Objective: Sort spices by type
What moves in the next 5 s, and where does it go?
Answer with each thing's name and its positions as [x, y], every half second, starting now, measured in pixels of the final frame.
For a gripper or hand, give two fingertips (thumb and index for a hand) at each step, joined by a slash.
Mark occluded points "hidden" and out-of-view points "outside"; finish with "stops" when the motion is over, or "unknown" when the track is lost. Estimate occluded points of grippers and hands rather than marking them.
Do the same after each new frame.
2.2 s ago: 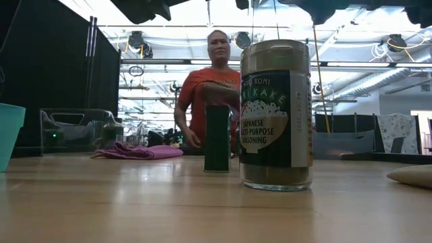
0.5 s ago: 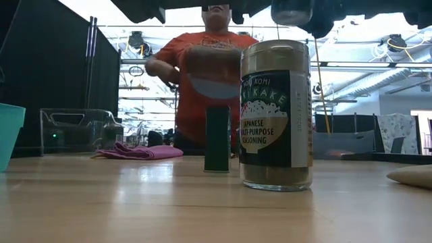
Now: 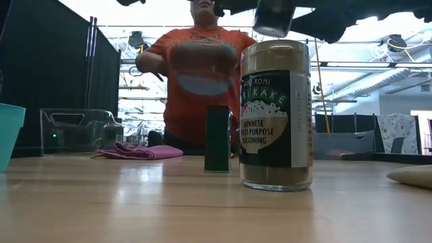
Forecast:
hand on the left: [167, 75]/[163, 82] [164, 73]/[159, 78] [164, 82]/[160, 91] [163, 91]/[160, 103] [161, 105]/[158, 118] [152, 137]/[147, 146] [153, 138]/[149, 147] [153, 139]/[149, 148] [153, 140]/[149, 149] [153, 142]/[149, 150] [154, 147]/[151, 154]
robot's left gripper: outside [252, 9]/[267, 7] [252, 10]/[266, 9] [255, 4]/[270, 0] [256, 5]/outside [251, 2]/[268, 1] outside outside outside outside outside
robot's right gripper: [286, 2]/[284, 25] outside/[297, 7] outside outside/[266, 4] outside/[260, 4] outside/[282, 11] outside outside outside outside outside

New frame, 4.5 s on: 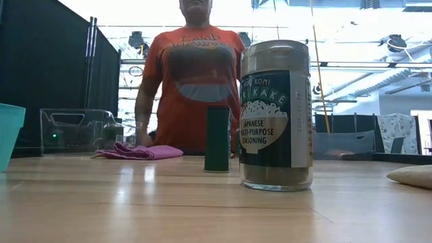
robot's left gripper: outside outside outside outside outside outside outside outside [197, 0]/outside [212, 55]/[229, 56] [208, 111]/[225, 112]
robot's right gripper: outside outside outside outside outside outside outside [300, 9]/[299, 9] [290, 8]/[290, 10] [298, 26]/[298, 26] [308, 51]/[308, 51]

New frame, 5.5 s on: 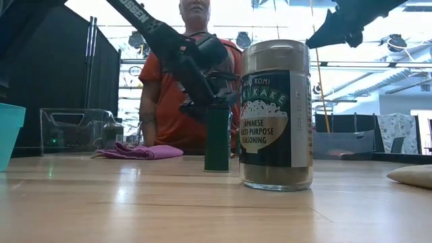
clear packet of orange spice: [228, 156] [228, 156] [228, 156] [228, 156] [217, 156] [207, 156] [206, 156] [205, 157] [204, 157] [197, 157] [189, 157]
robot's left gripper: [213, 126]/[231, 127] [201, 138]/[220, 141] [198, 145]/[217, 148] [197, 152]/[217, 155] [195, 158]/[215, 160] [182, 154]/[200, 159] [187, 141]/[204, 146] [197, 130]/[215, 136] [198, 149]/[208, 151] [192, 155]/[193, 155] [187, 145]/[186, 145]

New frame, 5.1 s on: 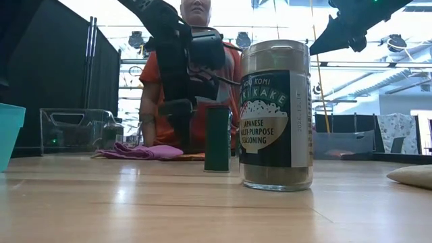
clear packet of orange spice: [188, 157] [188, 157] [188, 157] [188, 157] [190, 154] [193, 150] [203, 109] [213, 67] [219, 55] [224, 52] [227, 57]
robot's left gripper: [187, 144]/[187, 144] [188, 140]/[189, 146] [185, 149]/[187, 156] [186, 156]/[188, 164] [186, 161]/[186, 162] [186, 157]/[186, 157] [200, 113]/[200, 113] [208, 65]/[207, 66] [206, 62]/[205, 63] [216, 52]/[215, 53] [220, 47]/[213, 58]
robot's right gripper: [308, 53]/[308, 53] [309, 53]/[309, 53] [309, 53]/[309, 53] [309, 54]/[309, 54] [309, 54]/[309, 54] [309, 55]/[309, 55] [311, 56]/[311, 56] [294, 56]/[294, 57] [243, 40]/[247, 57] [230, 44]/[234, 66] [232, 57]/[233, 58]

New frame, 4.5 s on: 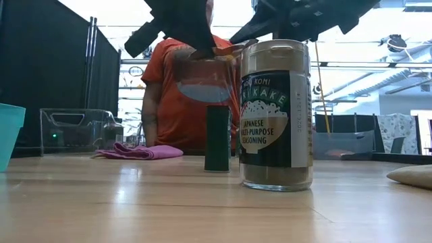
clear packet of orange spice: [224, 52] [227, 57] [228, 61] [271, 78] [284, 82] [300, 87] [312, 102] [315, 120] [309, 130] [310, 136] [314, 143]
robot's left gripper: [216, 52]/[215, 53] [220, 47]/[213, 58] [201, 53]/[193, 69] [160, 65]/[156, 78] [140, 52]/[138, 58] [176, 45]/[174, 46] [166, 64]/[169, 67] stops
robot's right gripper: [230, 44]/[234, 66] [232, 57]/[233, 58] [243, 56]/[243, 56] [286, 89]/[286, 89] [289, 92]/[289, 92] [296, 81]/[296, 81] [330, 94]/[330, 94] [316, 112]/[316, 112] [313, 122]/[313, 122] stops

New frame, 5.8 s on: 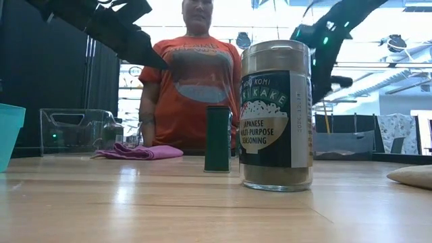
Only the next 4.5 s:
robot's left gripper: [167, 63]/[169, 65] [169, 63]/[172, 64] [178, 36]/[178, 31] [202, 25]/[206, 15] [183, 49]/[191, 38] [212, 34]/[213, 33] [201, 58]/[207, 54] [207, 84]/[235, 70] [202, 93]/[233, 79] [200, 112]/[232, 102]
robot's right gripper: [305, 106]/[310, 106] [294, 67]/[294, 67] [302, 53]/[302, 53] [300, 24]/[300, 24] [312, 41]/[312, 41] [321, 49]/[321, 49] [330, 56]/[330, 56] stops

